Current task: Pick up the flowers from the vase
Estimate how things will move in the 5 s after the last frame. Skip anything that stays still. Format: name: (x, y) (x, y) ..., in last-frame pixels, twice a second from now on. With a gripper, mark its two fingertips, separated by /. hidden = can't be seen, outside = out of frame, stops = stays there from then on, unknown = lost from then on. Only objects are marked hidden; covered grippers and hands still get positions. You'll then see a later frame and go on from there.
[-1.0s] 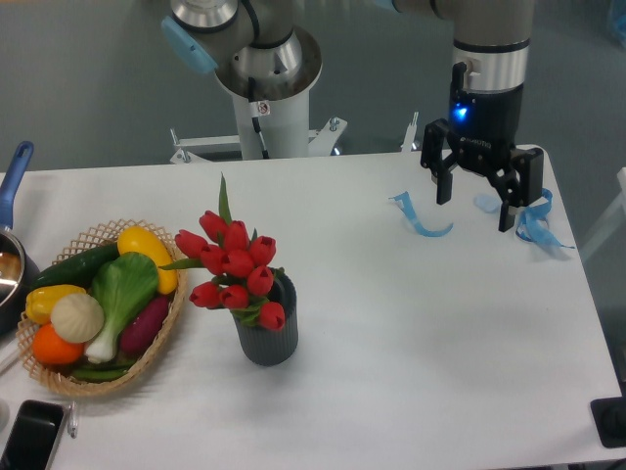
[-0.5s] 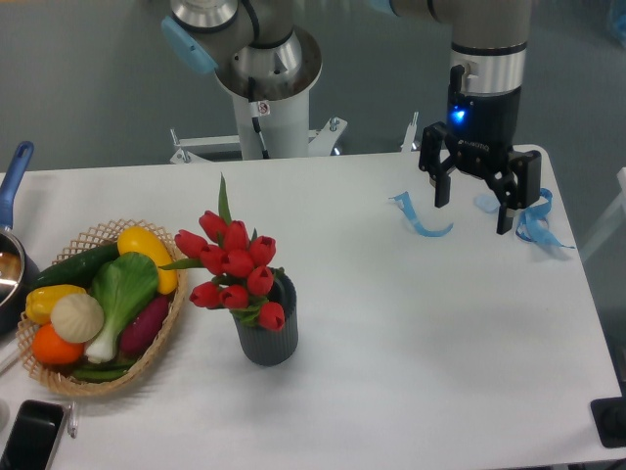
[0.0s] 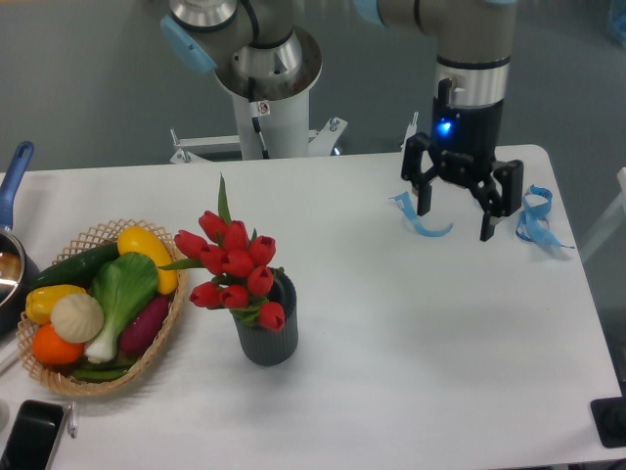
gripper: (486, 234)/(427, 211) (451, 261)/(387, 241) (438, 265)/(376, 248) (415, 268)/(353, 251) (381, 283)/(322, 260) (337, 268)/(286, 241) (282, 271)/(234, 235) (280, 285)/(236, 247) (281, 290)/(238, 251) (284, 301)/(242, 262) (275, 310)/(234, 269)

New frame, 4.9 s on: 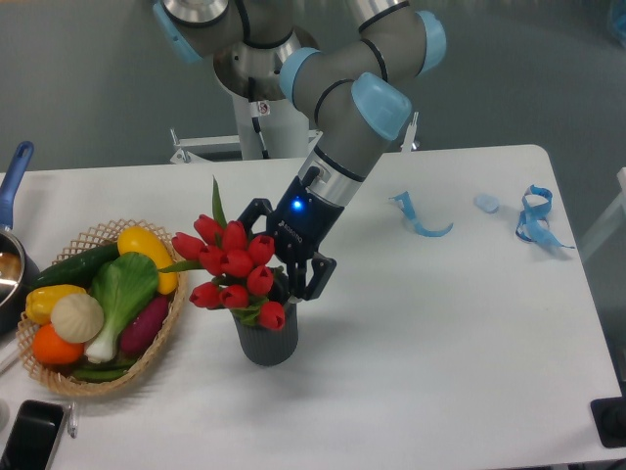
red tulip bouquet: (234, 271) (236, 277) (233, 275) (230, 270) (230, 255) (242, 230) (268, 201) (289, 186) (318, 177) (405, 209) (452, 228)
gripper: (277, 310)/(236, 269) (264, 307)/(237, 280) (260, 304)/(239, 283) (254, 298)/(231, 276) (255, 290)/(230, 267) (262, 267)/(234, 244) (280, 251)/(249, 227) (297, 233)/(264, 207) (314, 225)/(281, 201) (413, 267)/(377, 245) (445, 279)/(409, 259)

